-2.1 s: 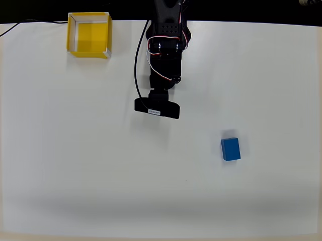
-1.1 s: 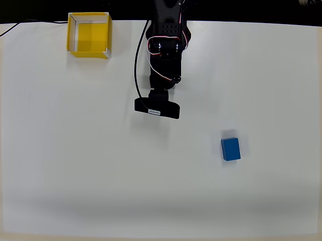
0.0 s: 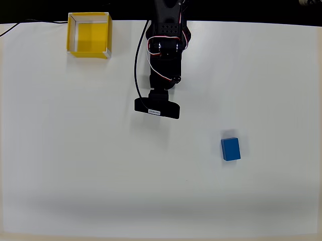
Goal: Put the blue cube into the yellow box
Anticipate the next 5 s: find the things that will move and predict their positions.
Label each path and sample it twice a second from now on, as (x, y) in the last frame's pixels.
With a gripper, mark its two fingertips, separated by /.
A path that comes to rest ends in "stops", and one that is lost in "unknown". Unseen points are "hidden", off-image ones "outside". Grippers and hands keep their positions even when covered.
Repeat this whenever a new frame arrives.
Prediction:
blue cube: (231, 149) (231, 149) (231, 149) (231, 149) (231, 149) (231, 149) (231, 149) (229, 149) (205, 162) (132, 164) (60, 107)
gripper: (162, 89)/(162, 89) (162, 90)/(163, 90) (168, 110)/(191, 112) (192, 142)/(226, 144) (212, 161)/(244, 163) (219, 158)/(250, 159) (223, 152)/(250, 153) (226, 150)/(238, 150) (206, 164)/(220, 165) (131, 177)/(144, 183) (49, 100)/(54, 113)

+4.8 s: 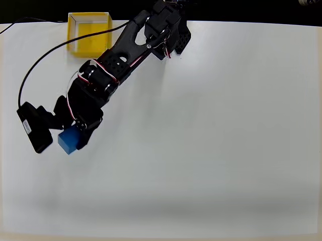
blue cube: (71, 139) (43, 59) (62, 33) (83, 35) (89, 34) (90, 35) (87, 40) (84, 44) stops
gripper: (70, 140)/(79, 152) (39, 53)/(40, 68) (59, 27)/(57, 41) (84, 28)/(81, 40) (90, 29)/(86, 41) (89, 29)/(85, 40) (92, 27)/(87, 47) (97, 20)/(97, 20) (93, 42)/(93, 42) (121, 98)/(121, 98) (163, 106)/(163, 106)

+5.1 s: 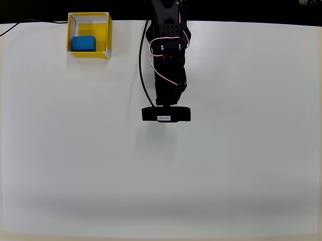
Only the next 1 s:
gripper: (168, 105)/(168, 105) (167, 91)/(167, 91) (163, 89)/(163, 89)

